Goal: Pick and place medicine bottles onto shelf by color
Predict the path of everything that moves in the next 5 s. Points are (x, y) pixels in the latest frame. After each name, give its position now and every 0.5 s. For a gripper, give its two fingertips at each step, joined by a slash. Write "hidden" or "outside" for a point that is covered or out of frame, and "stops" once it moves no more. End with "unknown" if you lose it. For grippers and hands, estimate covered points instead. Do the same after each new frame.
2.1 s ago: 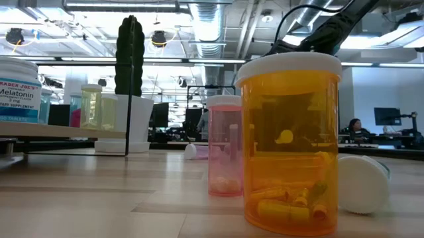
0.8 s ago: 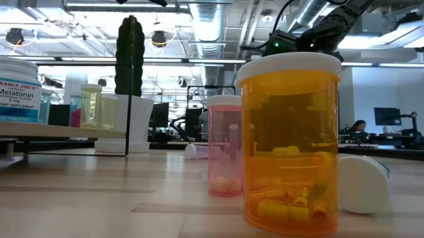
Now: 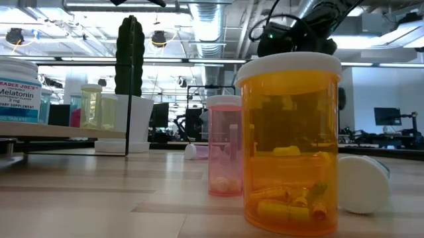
small yellow pill bottle: (286, 151) (286, 151) (273, 151) (272, 151) (266, 151) (266, 151) (264, 151) (263, 150) (260, 116) (251, 46) (242, 14)
robot's left gripper: (165, 7)/outside (164, 8)/outside (163, 9)/outside (163, 9)/outside (163, 10)/outside (163, 9)/outside (163, 10)/outside (163, 9)/outside (165, 8)/outside (206, 5)/outside (214, 9)/outside
robot's right gripper: (290, 133)/(269, 128) (294, 153)/(275, 148) (286, 153)/(269, 148) (303, 154)/(286, 150) (296, 153)/(281, 148) (278, 139)/(267, 136) (273, 156)/(264, 154) (271, 158)/(266, 157) (269, 122)/(267, 122) (254, 49)/(255, 53) (249, 18)/(249, 23)

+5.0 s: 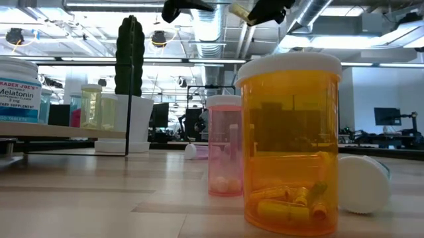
small yellow pill bottle: (242, 14) (223, 11) (216, 8) (218, 6) (220, 4) (155, 8) hidden hidden hidden hidden hidden
robot's left gripper: (214, 9)/outside (211, 20)/outside (206, 22)/(215, 3) (210, 14)/(213, 5) (214, 9)/(217, 1) (162, 11)/outside outside outside outside outside outside
robot's right gripper: (249, 18)/(249, 23) (230, 18)/(231, 25) (224, 13)/(225, 19) (224, 13)/(226, 19) (274, 15)/(271, 27) (327, 20)/(319, 31) (334, 44)/(329, 54) (325, 42)/(320, 52) (319, 38)/(314, 49) stops

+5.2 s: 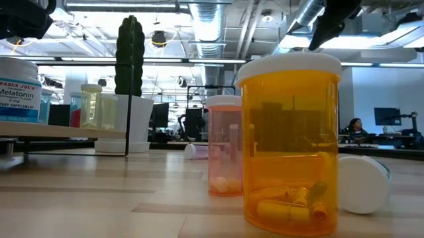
blue bottle with pink pills: (237, 142) (237, 142) (237, 142) (237, 142) (237, 142) (237, 142) (237, 142) (237, 142) (237, 142) (235, 135) (228, 116)
robot's left gripper: outside outside outside outside outside (209, 19)/(220, 2) (236, 43)/(243, 33) (240, 89)/(246, 90) (239, 119)/(245, 119) (239, 135)/(246, 137) (242, 136)/(245, 137)
robot's right gripper: (314, 39)/(311, 50) (314, 39)/(310, 50) (314, 39)/(311, 50) (314, 39)/(311, 50) (314, 39)/(311, 50) (311, 38)/(309, 48) (310, 37)/(307, 48) (307, 34)/(304, 46) stops

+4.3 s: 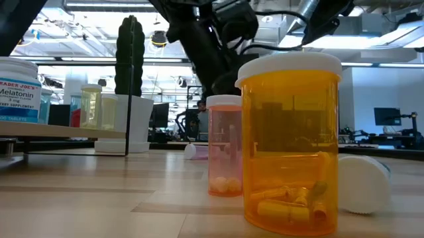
blue bottle with pink pills: (237, 142) (231, 124) (224, 105) (194, 78) (124, 55) (37, 9) hidden hidden hidden hidden hidden
robot's left gripper: (240, 130)/(247, 130) (241, 136)/(246, 137) (242, 132)/(246, 132) (208, 77)/(211, 74) (147, 61)/(148, 59) (72, 21)/(75, 13) outside outside outside outside outside

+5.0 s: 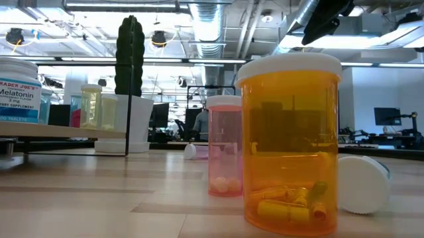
robot's left gripper: outside outside (20, 7)/outside (141, 20)/(145, 7) (199, 64)/(209, 57) (200, 86)/(206, 83) (190, 89)/(190, 89) (179, 80)/(177, 82) (165, 37)/(166, 35) (159, 22)/(164, 17) (154, 18)/(160, 12)
robot's right gripper: (305, 33)/(303, 45) (305, 33)/(303, 45) (305, 33)/(303, 45) (305, 33)/(303, 45) (305, 33)/(303, 45) (305, 33)/(303, 45) (292, 21)/(291, 35) (258, 19)/(261, 35) (259, 61)/(258, 71) (242, 93)/(237, 98) (220, 132)/(216, 133)

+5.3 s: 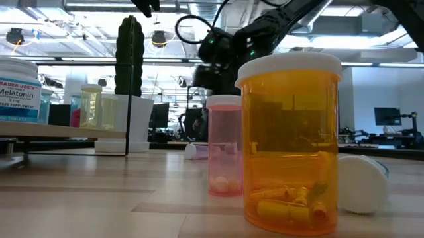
purple pill bottle: (200, 152) (187, 151) (182, 151) (182, 151) (182, 151) (184, 151) (189, 150) (221, 81) hidden hidden hidden
robot's left gripper: (150, 18)/(156, 12) (145, 20)/(151, 15) (144, 20)/(150, 15) (133, 18)/(140, 13) (131, 13)/(137, 7) (130, 12)/(136, 6) (130, 13)/(136, 6) (153, 11)/(160, 5) outside outside outside
robot's right gripper: (209, 142)/(204, 142) (212, 160)/(206, 158) (204, 140)/(204, 143) (176, 124)/(187, 133) (172, 146)/(187, 151) (177, 156)/(191, 159) (192, 156)/(196, 157) (218, 83)/(221, 88) (241, 22)/(241, 30) outside outside

